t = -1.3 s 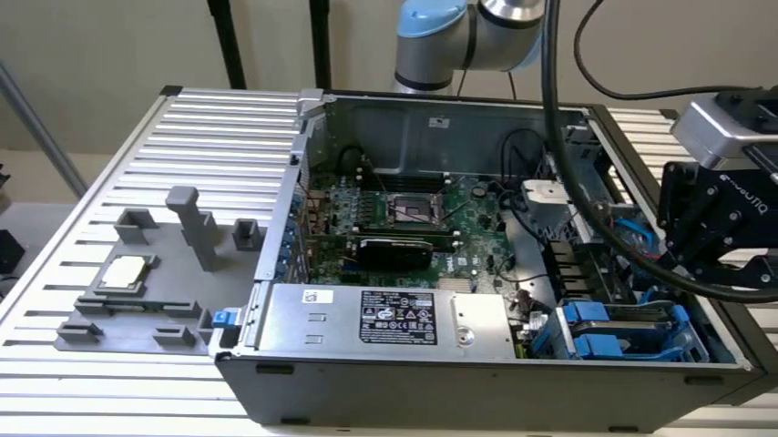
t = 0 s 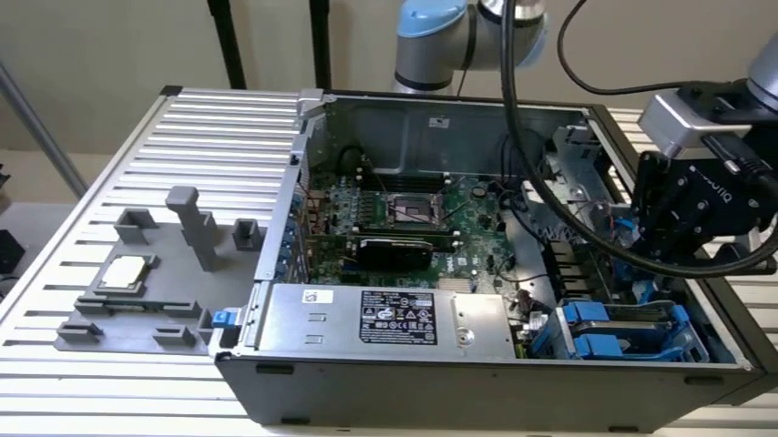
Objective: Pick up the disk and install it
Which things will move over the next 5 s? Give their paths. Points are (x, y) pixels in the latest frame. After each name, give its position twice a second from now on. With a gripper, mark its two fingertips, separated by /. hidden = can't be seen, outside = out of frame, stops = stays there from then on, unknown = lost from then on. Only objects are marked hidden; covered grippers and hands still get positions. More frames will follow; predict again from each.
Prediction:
gripper: (664, 275)/(664, 275) (656, 278)/(656, 278) (664, 293)/(664, 293) (675, 303)/(675, 303) (686, 307)/(686, 307) (694, 308)/(694, 308) (682, 261)/(740, 346) stops

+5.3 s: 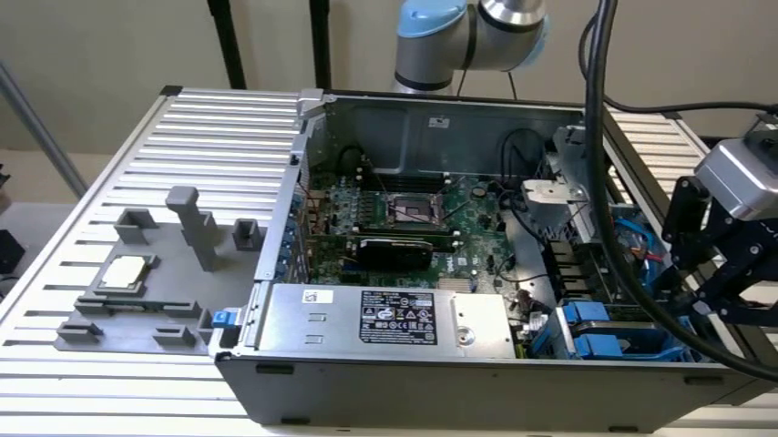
gripper: (679, 259)/(739, 342) (697, 304)/(697, 304) (697, 304)/(697, 304) (695, 302)/(695, 302) (683, 301)/(683, 301) (679, 301)/(679, 301) (675, 301)/(675, 301) (670, 302)/(670, 302) (670, 305)/(670, 305) stops

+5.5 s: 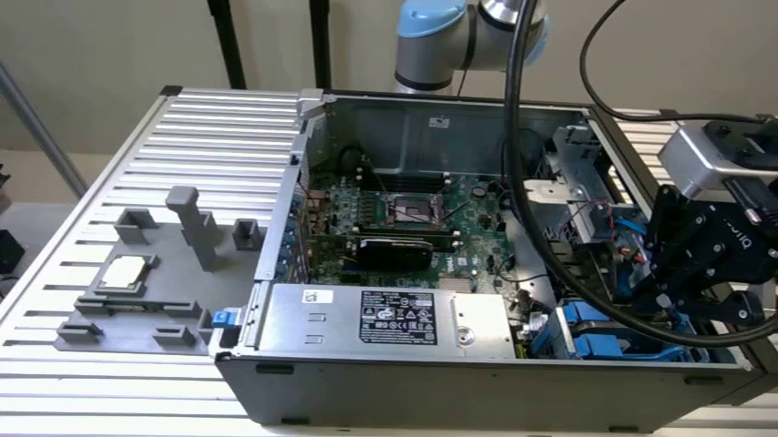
gripper: (672, 308)/(672, 308) (671, 308)/(671, 308) (670, 307)/(670, 307) (669, 307)/(669, 307) (670, 308)/(670, 308) (669, 308)/(669, 308) (668, 310)/(668, 310) (667, 311)/(667, 311) (659, 265)/(700, 346) (672, 251)/(717, 334) (680, 243)/(727, 327)

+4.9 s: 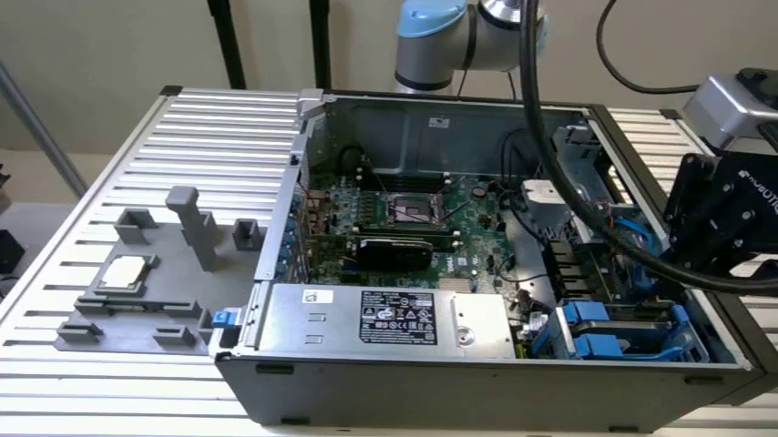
gripper: (680, 243)/(728, 327) (673, 243)/(720, 327) (662, 243)/(707, 327) (658, 243)/(702, 328) (658, 243)/(702, 328) (658, 243)/(702, 328) (659, 243)/(703, 328) (657, 247)/(700, 331) (654, 250)/(697, 334) (654, 250)/(696, 334) (664, 296)/(664, 296)

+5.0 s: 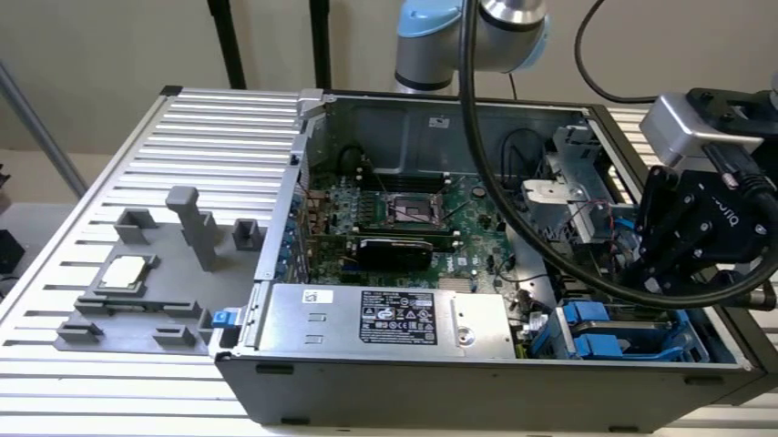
gripper: (664, 296)/(664, 296) (660, 296)/(660, 296) (657, 299)/(657, 299) (656, 304)/(656, 304) (656, 306)/(656, 306) (657, 306)/(657, 306) (655, 308)/(655, 308) (654, 309)/(654, 309) (653, 309)/(653, 309) (644, 267)/(679, 345) (650, 255)/(689, 340)

